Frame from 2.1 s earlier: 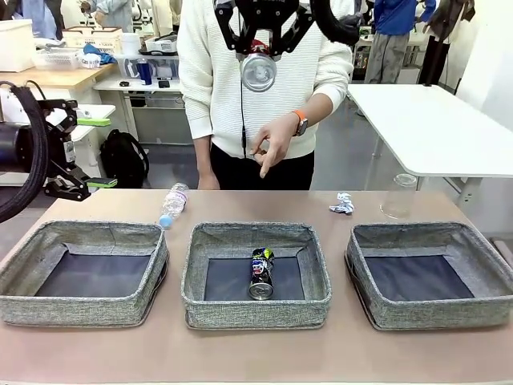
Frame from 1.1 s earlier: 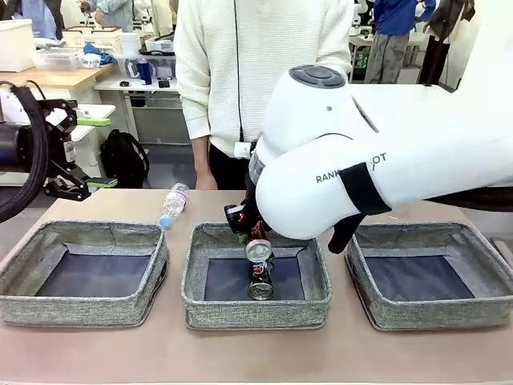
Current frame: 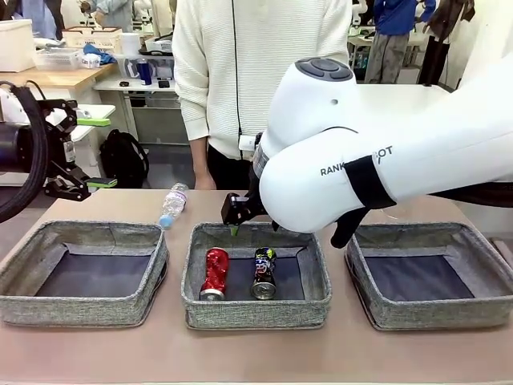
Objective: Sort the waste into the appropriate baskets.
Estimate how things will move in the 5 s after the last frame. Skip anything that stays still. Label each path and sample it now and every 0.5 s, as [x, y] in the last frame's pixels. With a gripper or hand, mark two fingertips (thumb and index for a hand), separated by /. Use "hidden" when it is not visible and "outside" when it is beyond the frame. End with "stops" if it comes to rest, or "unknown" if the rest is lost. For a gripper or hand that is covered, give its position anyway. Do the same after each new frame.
hand on the left: [213, 199]/[208, 211] [210, 199]/[204, 211] [207, 198]/[201, 211] [203, 198]/[198, 210] [200, 198]/[194, 210] [200, 198]/[194, 210] [210, 199]/[204, 212] [213, 200]/[207, 213] stops
hand on the right: outside outside outside outside outside [295, 197]/[301, 209] [300, 197]/[304, 210] [302, 198]/[307, 211] [304, 197]/[310, 209] [307, 191]/[315, 197] [313, 173]/[333, 184]
robot's right gripper: [272, 228]/[235, 229] [274, 225]/[232, 225] [263, 218]/[222, 211] [263, 218]/[222, 211] [261, 213]/[221, 199] [359, 145]/[357, 89] [386, 181]/[390, 133] [377, 208]/[375, 164] [380, 205]/[378, 160] stops

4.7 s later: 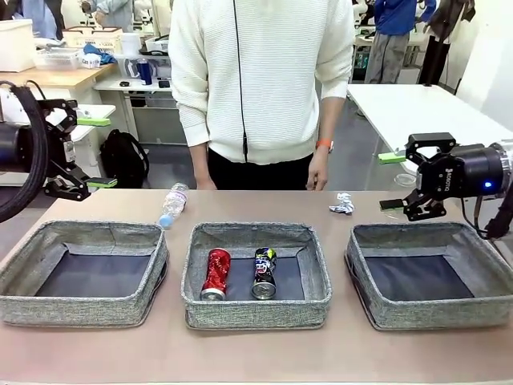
hand on the right: [309, 188]/[317, 192] [314, 167]/[338, 182] [312, 163]/[339, 181] [311, 162]/[338, 181] [311, 161]/[338, 180] [310, 161]/[337, 180] [311, 161]/[338, 180] [311, 162]/[337, 181] stops
robot's right gripper: [380, 205]/[378, 160] [380, 205]/[378, 160] [380, 205]/[378, 160] [383, 205]/[362, 175] [389, 199]/[361, 177] [398, 206]/[366, 203] [371, 194]/[346, 197] [374, 207]/[350, 207] [364, 197]/[341, 195] [357, 202]/[335, 200] [346, 204]/[343, 203]

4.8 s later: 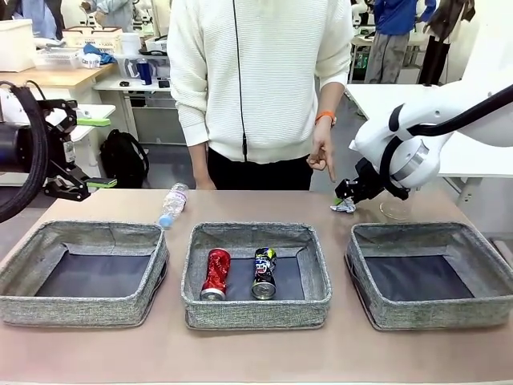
crumpled white paper: [344, 205] [345, 204] [357, 197] [369, 191] [381, 184] [309, 136] [236, 87] [239, 83] [242, 79] [241, 79] [238, 81]
hand on the left: [215, 200]/[208, 213] [215, 200]/[208, 213] [210, 199]/[204, 212] [205, 199]/[199, 211] [200, 198]/[195, 211] [198, 197]/[192, 210] [196, 197]/[190, 209] [204, 198]/[198, 210] [212, 199]/[206, 212] [217, 200]/[210, 212] [218, 200]/[212, 212]
hand on the right: [309, 161]/[334, 181] [307, 160]/[333, 180] [303, 173]/[322, 191] [298, 186]/[311, 201] [294, 199]/[301, 211] [293, 198]/[299, 210] [292, 197]/[297, 209] [298, 198]/[303, 210] [304, 199]/[309, 211] [308, 191]/[314, 202] [310, 178]/[317, 186]
robot's right gripper: [349, 203]/[341, 202] [348, 205]/[342, 204] [346, 204]/[344, 203] [366, 176]/[363, 176] [378, 186]/[375, 186] [336, 165]/[333, 165] [248, 101]/[244, 100] [232, 88]/[228, 88] [243, 91]/[238, 91] stops

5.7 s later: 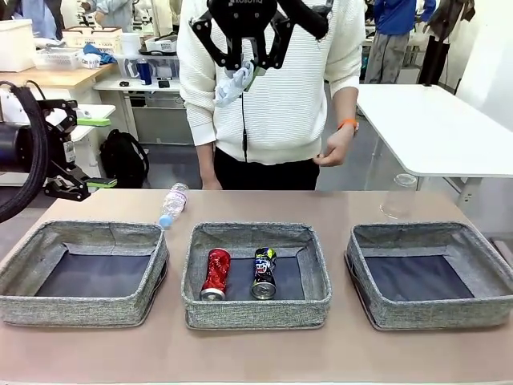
crumpled white paper: [234, 84] [242, 88] [250, 92] [329, 122] [428, 203] [457, 261] [450, 244] [440, 269] [432, 290] stops
hand on the left: [220, 200]/[214, 212] [220, 199]/[214, 211] [220, 199]/[214, 211] [220, 199]/[214, 211] [221, 198]/[214, 210] [219, 198]/[213, 210] [219, 198]/[212, 210] [218, 198]/[212, 210] [216, 198]/[210, 210] [208, 198]/[201, 210] [199, 197]/[192, 210]
hand on the right: [313, 160]/[321, 164] [331, 157]/[347, 171] [349, 154]/[374, 179] [357, 153]/[385, 182] [359, 153]/[386, 181] [360, 153]/[387, 182] [361, 155]/[386, 184] [359, 156]/[385, 184] [352, 160]/[376, 187] [323, 179]/[338, 198] [294, 197]/[301, 209]
robot's right gripper: [244, 94]/[239, 94] [243, 94]/[239, 94] [246, 96]/[242, 96] [327, 116]/[323, 117] [459, 220]/[454, 221] [465, 264]/[460, 263] [476, 253]/[444, 247] [484, 248]/[431, 237] [469, 235]/[416, 221] [420, 168]/[392, 129] [405, 141]/[417, 89]

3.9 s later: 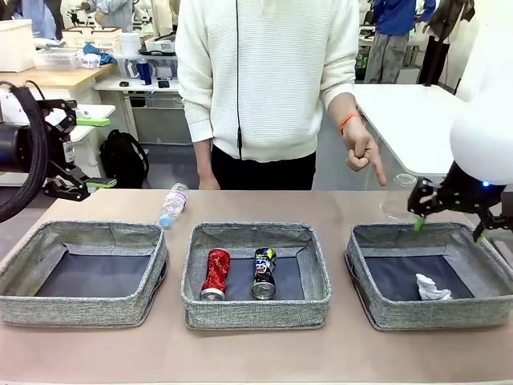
hand on the left: [218, 198]/[212, 210] [209, 198]/[203, 210] [201, 197]/[194, 210] [198, 197]/[192, 210] [202, 195]/[197, 207] [214, 188]/[212, 199] [225, 182]/[227, 192] [226, 174]/[220, 184] [221, 164]/[200, 176] [218, 158]/[188, 172] [217, 158]/[187, 172]
hand on the right: [358, 156]/[384, 184] [329, 175]/[346, 196] [300, 194]/[308, 207] [294, 198]/[301, 210] [296, 198]/[302, 210] [300, 198]/[305, 211] [304, 198]/[308, 211] stops
robot's left gripper: [106, 127]/[113, 180] [106, 127]/[113, 180] [106, 127]/[113, 180] [106, 127]/[113, 180] [106, 127]/[113, 180] [106, 127]/[113, 180] [106, 127]/[113, 180] [106, 127]/[113, 180] [106, 127]/[113, 180] [128, 148]/[114, 188] [155, 164]/[122, 174]
robot's right gripper: [477, 242]/[425, 230] [425, 180]/[391, 145] [409, 137]/[415, 85] [405, 240]/[400, 191] [404, 211]/[407, 159] stops

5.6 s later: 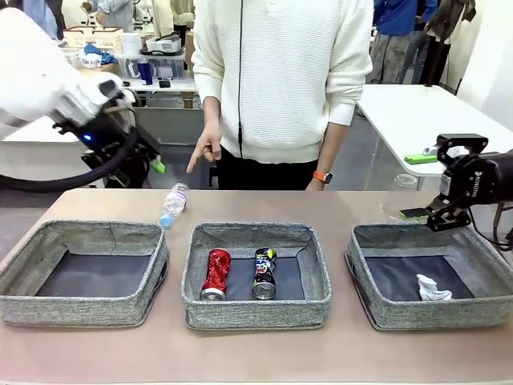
clear plastic bottle with blue cap: [174, 204] [174, 204] [174, 204] [174, 204] [174, 204] [174, 204] [172, 201] [147, 176] [88, 140] [80, 148] [117, 120]
hand on the left: [218, 158]/[188, 172] [218, 158]/[188, 173] [219, 158]/[188, 173] [219, 159]/[190, 174] [220, 160]/[191, 175] [220, 160]/[192, 176] [220, 160]/[193, 176] [217, 169]/[207, 184] [208, 186]/[201, 192] [203, 192]/[197, 203] [202, 193]/[196, 205]
hand on the right: [305, 200]/[305, 213] [304, 200]/[305, 213] [304, 200]/[305, 213] [304, 200]/[305, 213] [305, 200]/[305, 213] [305, 200]/[305, 213] [304, 199]/[305, 212] [297, 198]/[299, 211] [286, 196]/[290, 209] stops
robot's left gripper: [155, 167]/[124, 179] [185, 191]/[155, 196] [185, 200]/[155, 201] [190, 206]/[162, 206] [179, 207]/[170, 207] [175, 209]/[174, 209] [175, 207]/[168, 207] [154, 182]/[146, 183] [94, 151]/[84, 153] [80, 157]/[69, 159] [122, 132]/[110, 133]

